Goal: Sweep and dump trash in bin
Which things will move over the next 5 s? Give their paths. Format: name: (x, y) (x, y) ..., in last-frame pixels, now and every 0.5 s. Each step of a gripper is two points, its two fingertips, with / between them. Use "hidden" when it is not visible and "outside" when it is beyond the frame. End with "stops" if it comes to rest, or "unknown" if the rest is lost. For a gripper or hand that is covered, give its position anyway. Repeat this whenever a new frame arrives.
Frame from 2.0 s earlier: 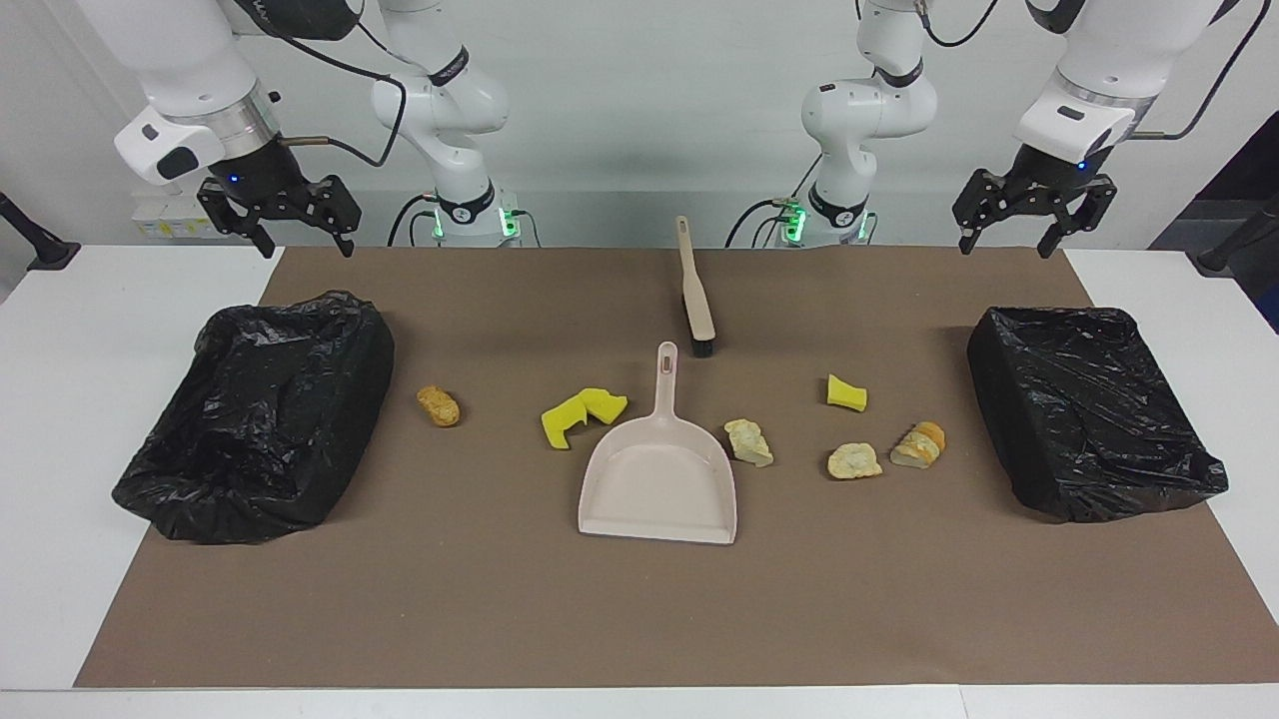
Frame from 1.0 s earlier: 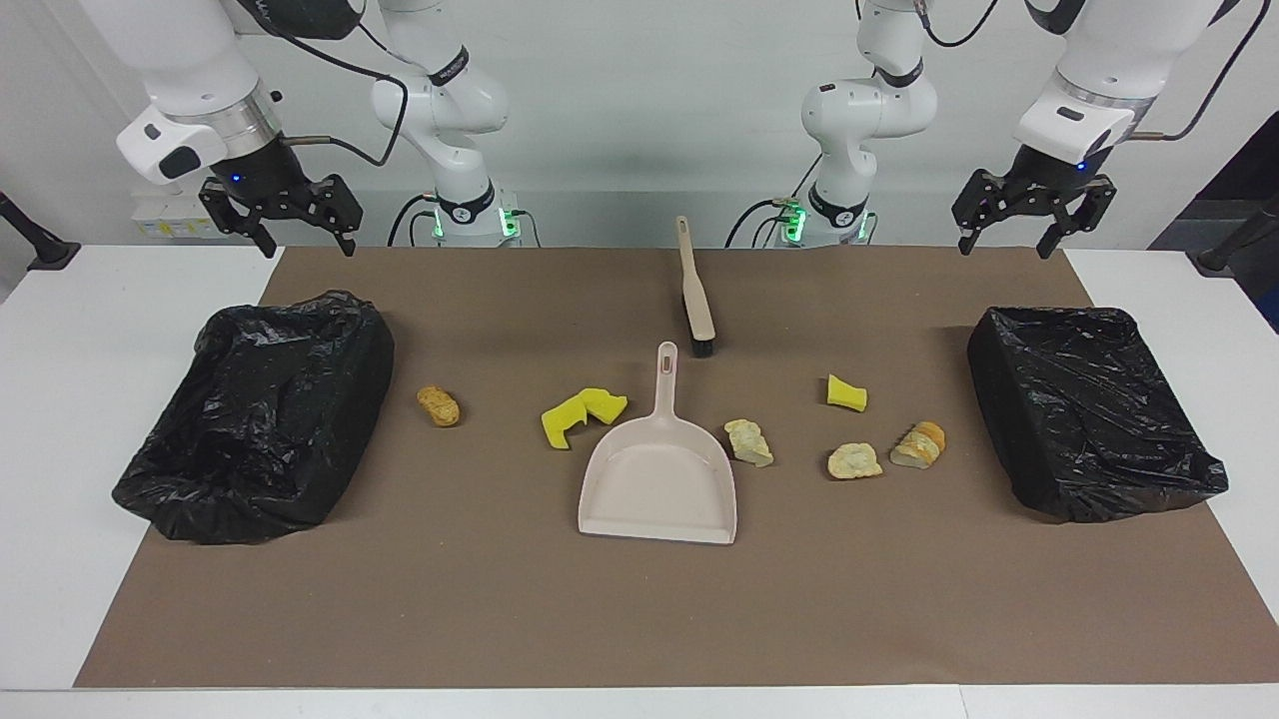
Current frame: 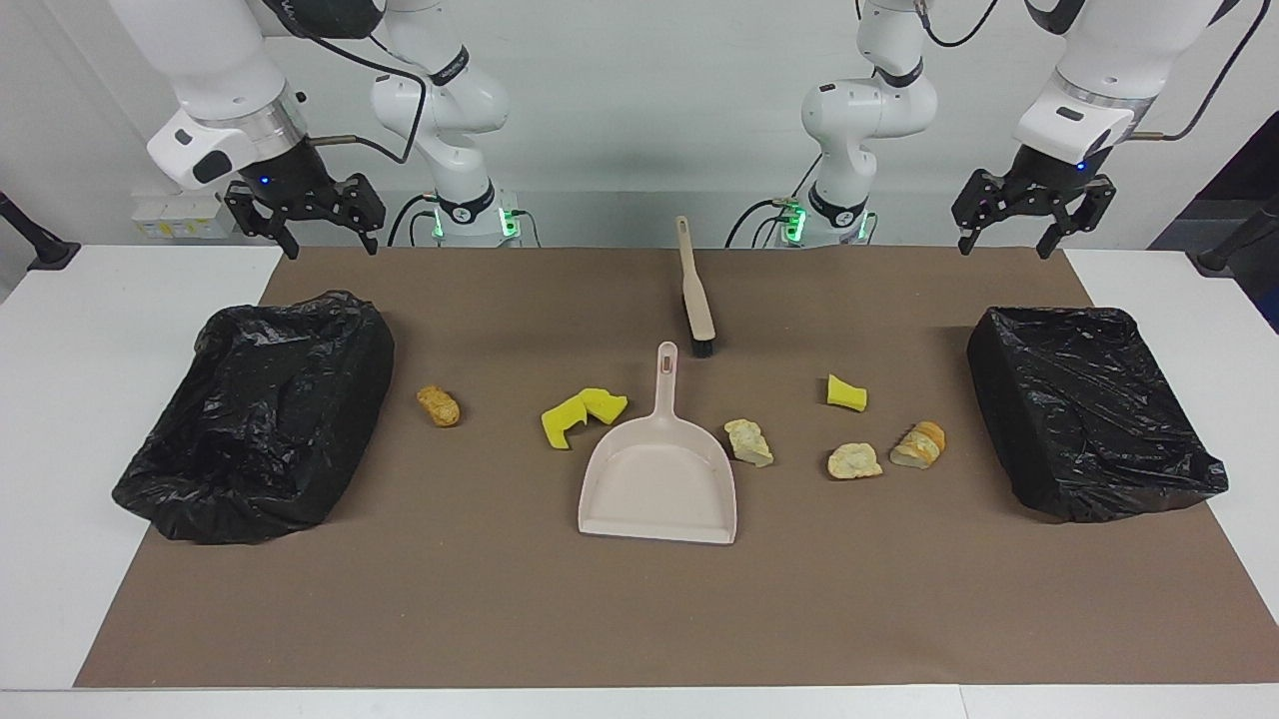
pink dustpan: (658, 467) (658, 467) (658, 467) (658, 467) (658, 467) (658, 467) (658, 467) (659, 467) (659, 467) (623, 474) (604, 477)
robot's left gripper: (971, 249)/(1043, 252) (971, 249)/(1043, 252) (971, 249)/(1043, 252) (971, 249)/(1043, 252) (970, 249)/(1043, 252) (970, 250)/(1043, 252) (969, 250)/(1042, 252) (962, 251)/(1033, 253) (942, 252)/(1011, 255) (800, 290)/(859, 290) (725, 287)/(779, 284)
robot's right gripper: (297, 254)/(370, 250) (344, 287)/(416, 280) (424, 328)/(493, 325) (539, 373)/(603, 370) (613, 377)/(674, 377) (638, 395)/(695, 397) (636, 388)/(687, 390) (655, 388)/(673, 388) (649, 384)/(668, 384) (571, 385)/(591, 380) (516, 402)/(533, 392)

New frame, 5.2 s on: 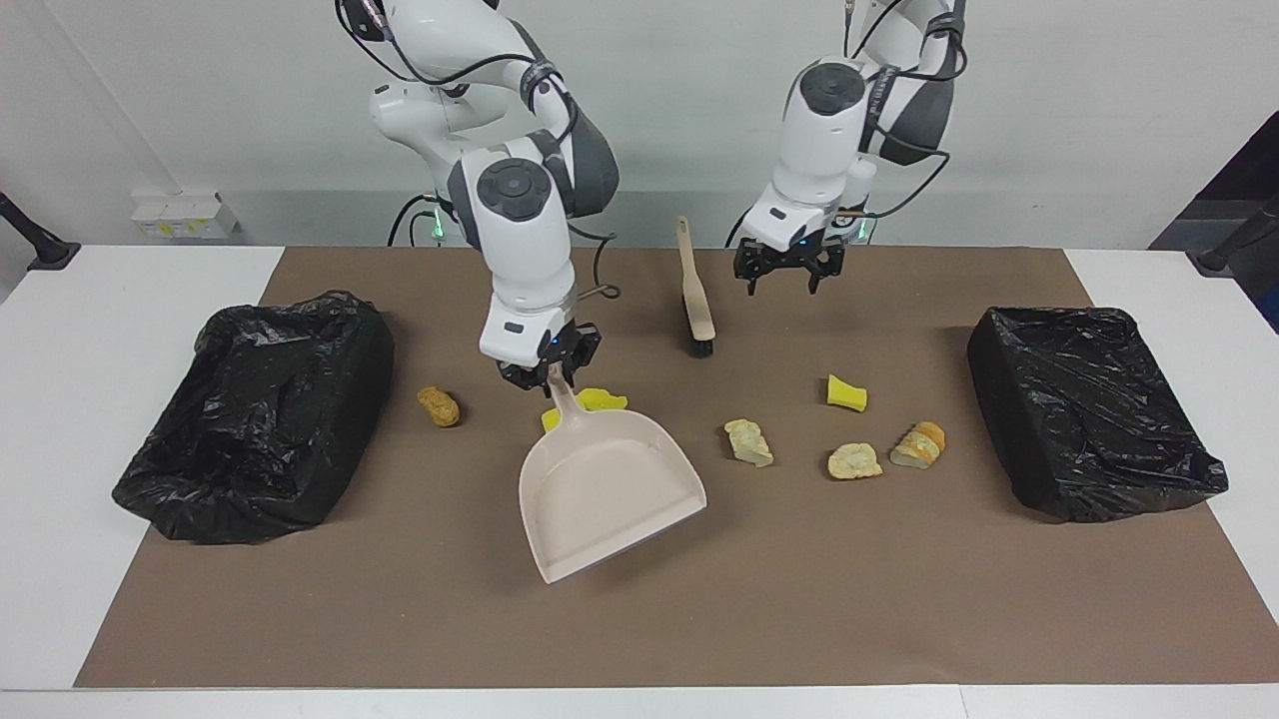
pink dustpan: (604, 477) (562, 467) (576, 433) (598, 415) (621, 411) (637, 405) (653, 407) stops
beige hand brush: (695, 294) (695, 294) (695, 294) (695, 294) (691, 296) (751, 314) (813, 337) (969, 399) (973, 427) (932, 434) (871, 432)
small yellow sponge piece: (845, 393) (845, 393) (845, 393) (845, 393) (845, 393) (845, 393) (845, 393) (845, 393) (845, 393) (845, 393) (816, 388)
pale bread slice: (853, 461) (853, 461) (853, 461) (853, 461) (853, 461) (853, 461) (853, 461) (853, 461) (853, 461) (852, 461) (815, 463)
golden-crusted bread piece: (919, 445) (919, 445) (919, 445) (919, 445) (919, 445) (919, 445) (919, 445) (919, 445) (919, 445) (897, 453) (846, 456)
robot's left gripper: (712, 289)/(764, 286) (678, 278)/(725, 275) (663, 262)/(708, 260) (672, 262)/(691, 262) (679, 262)/(692, 261) (732, 274)/(746, 273) (848, 316)/(863, 314) (931, 354)/(947, 349) (944, 385)/(959, 381) (913, 394)/(928, 391) (833, 394)/(848, 392)
robot's right gripper: (494, 409)/(511, 397) (469, 408)/(484, 393) (478, 400)/(487, 383) (505, 395)/(510, 378) (535, 398)/(537, 382) (552, 399)/(553, 383) (574, 399)/(575, 383) stops

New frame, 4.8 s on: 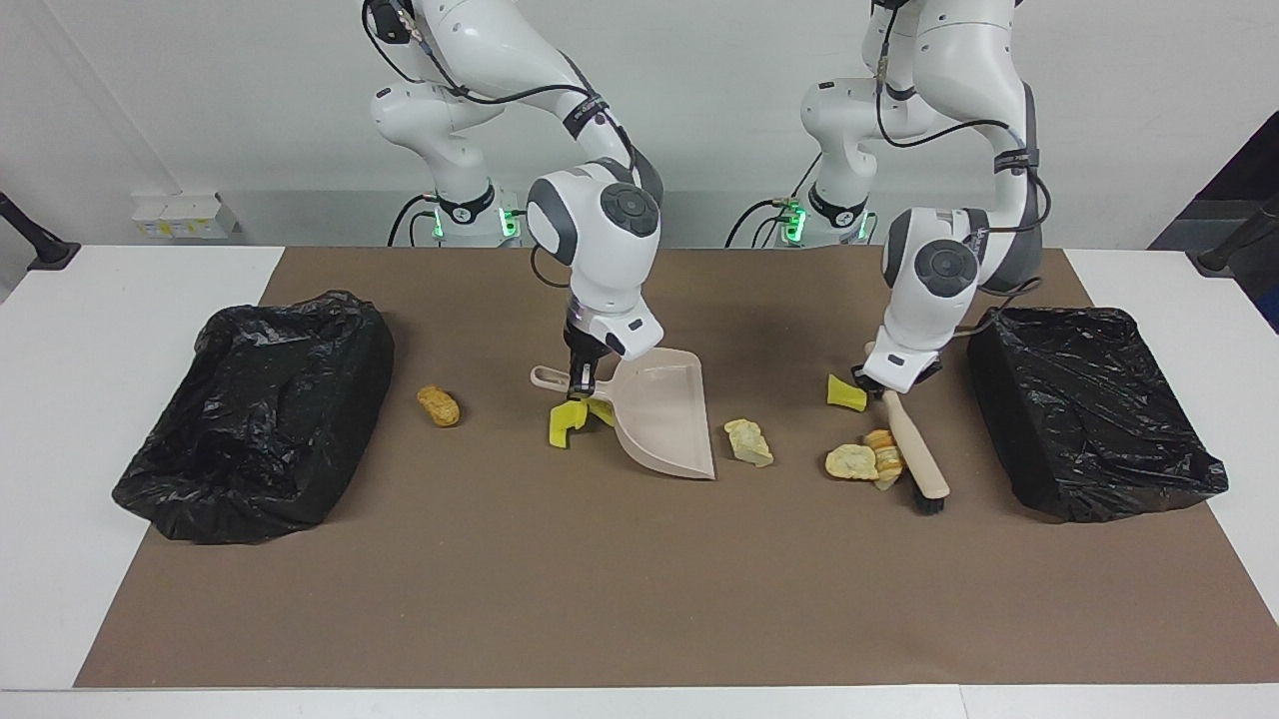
beige hand brush: (907, 435) (835, 429) (830, 409) (843, 372) (797, 372) (775, 377) (799, 387) (829, 423) (781, 415) (757, 407) (717, 394)
small yellow sponge piece: (845, 393) (787, 383) (774, 382) (773, 382) (765, 379) (745, 379) stops
pale bread chunk: (747, 441) (741, 440) (731, 436) (729, 435) (729, 435) (729, 435) (729, 435) (729, 435) (712, 427) (693, 424) (646, 408)
pale bread slice: (851, 461) (779, 465) (747, 465) (743, 465) (743, 465) (743, 465) (743, 465) (743, 465) (725, 458) (705, 451) (655, 433)
golden-crusted bread piece: (883, 457) (808, 456) (777, 452) (773, 451) (773, 451) (773, 451) (773, 451) (773, 451) (749, 445) (730, 442) (684, 423)
robot's left gripper: (879, 396)/(894, 393) (794, 385)/(809, 384) (799, 361)/(814, 360) (821, 330)/(835, 326) (766, 338)/(779, 334) (744, 342)/(757, 341) (804, 353)/(819, 352) (804, 381)/(818, 380) (749, 370)/(763, 370) (708, 353)/(722, 356) (718, 345)/(732, 344)

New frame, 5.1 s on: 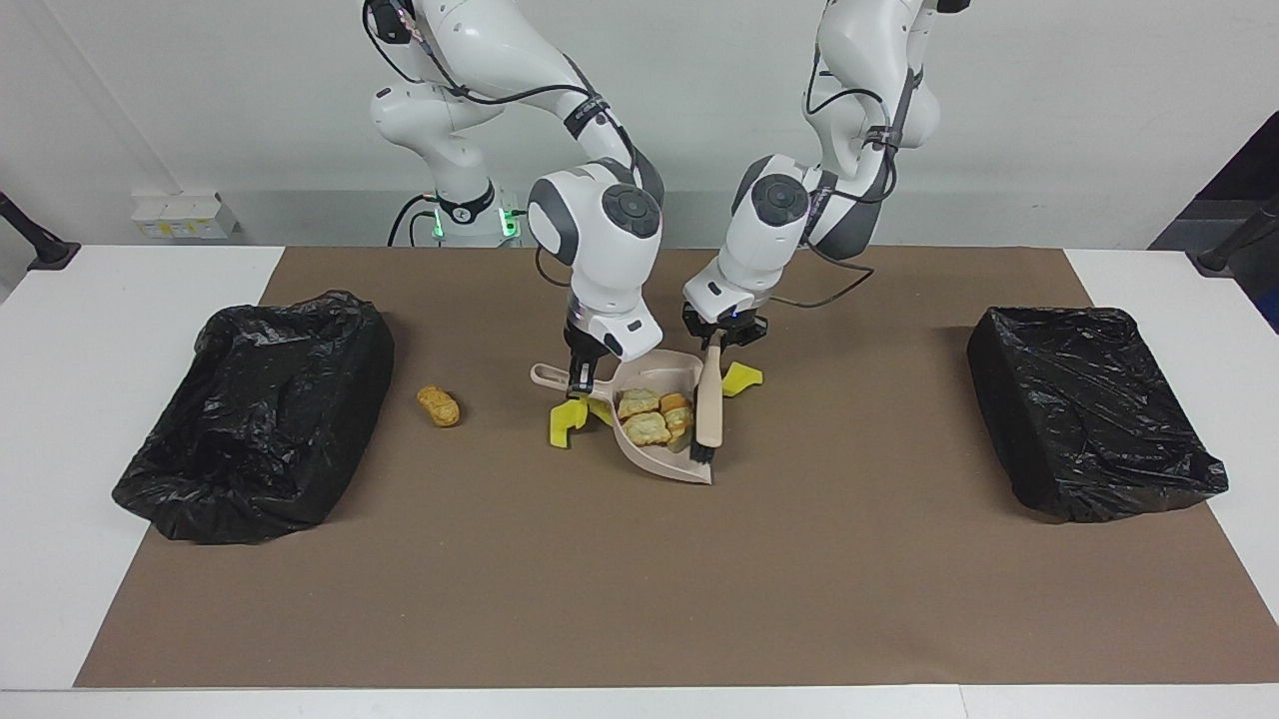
pink dustpan: (653, 411) (653, 411) (653, 411) (653, 411) (653, 411) (653, 411) (653, 411) (655, 411) (627, 412) (558, 425) (456, 417)
beige hand brush: (709, 391) (771, 342) (769, 328) (751, 350) (739, 373) (695, 365) (712, 357) (715, 354) (757, 339) (733, 324) (691, 310)
small yellow sponge piece: (741, 377) (747, 374) (747, 373) (731, 382) (712, 405) (669, 387) (677, 383) (683, 382) (659, 371) (596, 380) (500, 372)
pale bread chunk: (637, 405) (637, 405) (637, 405) (637, 405) (637, 405) (632, 405) (636, 405) (637, 405) (606, 411) (534, 420) (431, 412)
pale bread slice: (646, 429) (646, 429) (646, 429) (646, 429) (646, 429) (646, 431) (646, 431) (647, 431) (617, 438) (543, 451) (436, 444)
golden-crusted bread piece: (675, 419) (679, 419) (679, 419) (679, 419) (679, 419) (675, 417) (679, 413) (681, 413) (657, 411) (591, 422) (490, 413)
robot's left gripper: (722, 342)/(736, 341) (746, 298)/(759, 293) (728, 292)/(740, 287) (715, 331)/(727, 328) (693, 337)/(706, 336) (675, 325)/(688, 326) (689, 315)/(702, 314) (708, 306)/(722, 304) (736, 293)/(750, 290) (707, 287)/(720, 283) (665, 275)/(678, 273)
robot's right gripper: (573, 397)/(575, 382) (574, 397)/(575, 382) (573, 397)/(575, 382) (573, 397)/(575, 382) (573, 397)/(575, 382) (573, 397)/(575, 382) (573, 397)/(575, 382) (572, 399)/(574, 383) (542, 410)/(544, 393) (459, 420)/(464, 402) (354, 411)/(362, 393)

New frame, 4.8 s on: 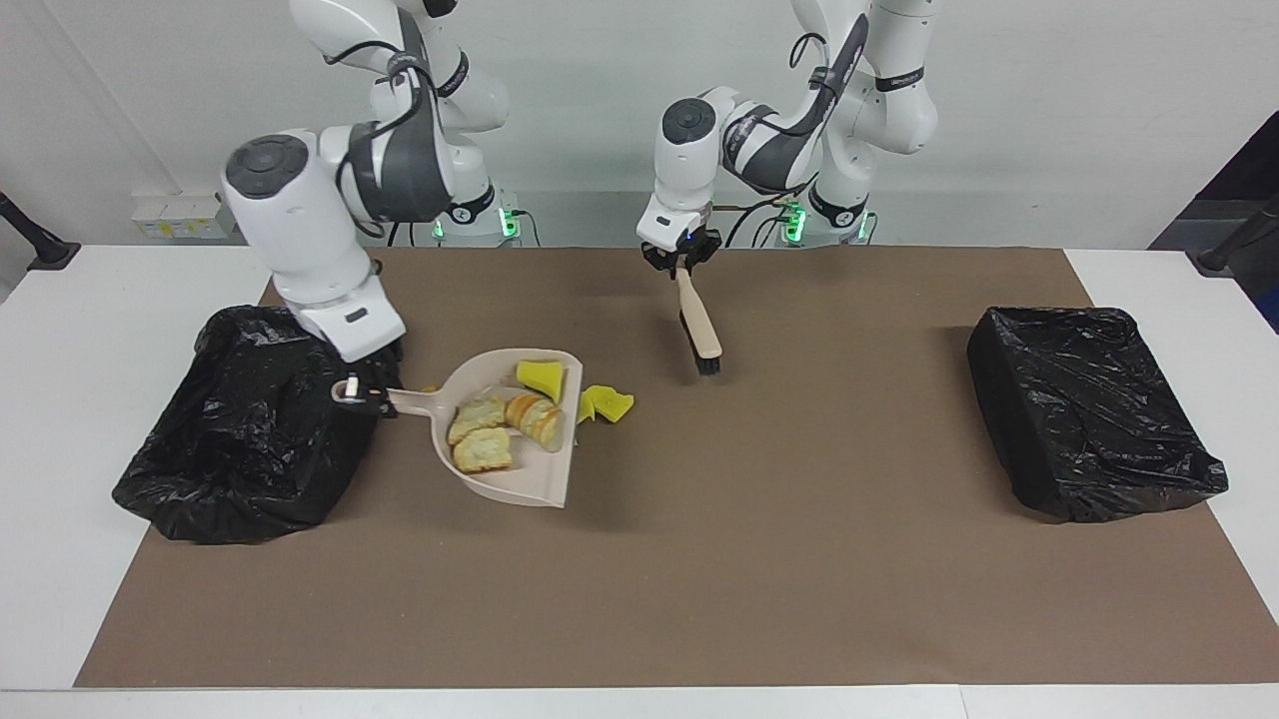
pink dustpan: (500, 423) (368, 405) (266, 369) (206, 355) (182, 360) (151, 342) (96, 304) (160, 322) (286, 337) (380, 362) (466, 399)
small yellow sponge piece: (542, 377) (418, 362) (322, 328) (263, 316) (247, 328) (258, 337) (248, 347) (248, 347) hidden (248, 347) (248, 347)
pale bread chunk: (476, 417) (342, 401) (240, 365) (180, 346) (173, 353) (226, 359) (234, 379) stops
pale bread slice: (482, 449) (344, 433) (244, 393) (182, 375) (187, 388) (229, 436) (244, 455) stops
golden-crusted bread piece: (534, 419) (404, 401) (308, 367) (249, 354) (238, 367) (296, 375) (324, 375) (324, 375) hidden hidden (324, 375)
robot's left gripper: (672, 278)/(686, 276) (663, 272)/(676, 271) (662, 275)/(675, 274) (657, 286)/(698, 279) (711, 327)/(757, 313) (773, 329)/(822, 316) (849, 311)/(901, 302) (904, 305)/(957, 299) (926, 299)/(981, 294) (956, 257)/(1016, 252) (980, 210)/(1047, 202)
robot's right gripper: (395, 416)/(402, 398) (252, 397)/(262, 379) (138, 356)/(150, 338) (65, 321)/(77, 304) (30, 323)/(42, 305) (36, 301)/(46, 283) outside (38, 270)/(49, 252) (166, 298)/(177, 281) (281, 308)/(296, 294) (401, 324)/(420, 314)

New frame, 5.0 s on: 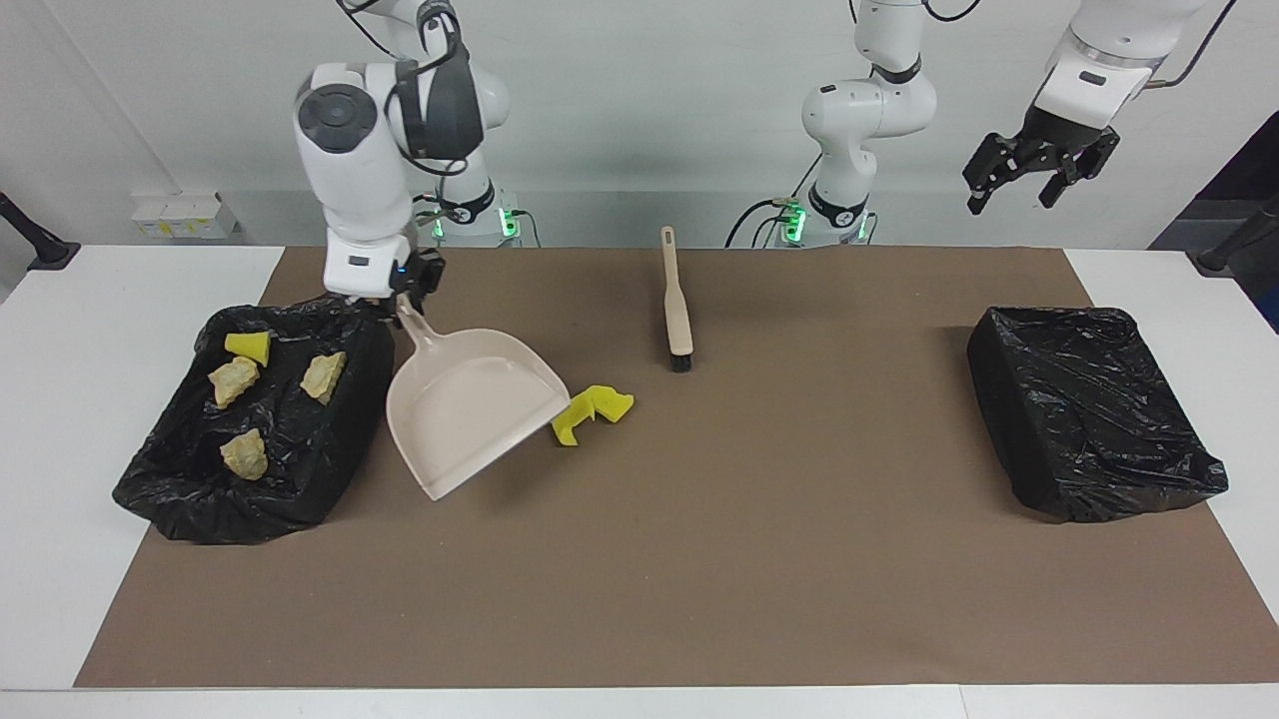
pink dustpan: (466, 399) (534, 420) (609, 435) (686, 487) (699, 500) stops
robot's left gripper: (980, 210)/(1047, 202) (968, 252)/(1036, 247) (962, 255)/(1031, 251) (965, 256)/(1033, 252) (964, 256)/(1032, 252) (964, 257)/(1032, 252) (964, 257)/(1032, 252) (964, 257)/(1032, 252) (964, 257)/(1032, 252) (961, 258)/(1028, 254) (921, 313)/(988, 309)
robot's right gripper: (401, 324)/(420, 314) (514, 344)/(533, 338) (614, 360)/(633, 357) (673, 406)/(692, 404) (667, 413)/(708, 410) (654, 368)/(711, 364) (622, 297)/(679, 290) (624, 253)/(674, 244) (636, 245)/(677, 239) (655, 269)/(682, 268) (665, 267)/(678, 266)

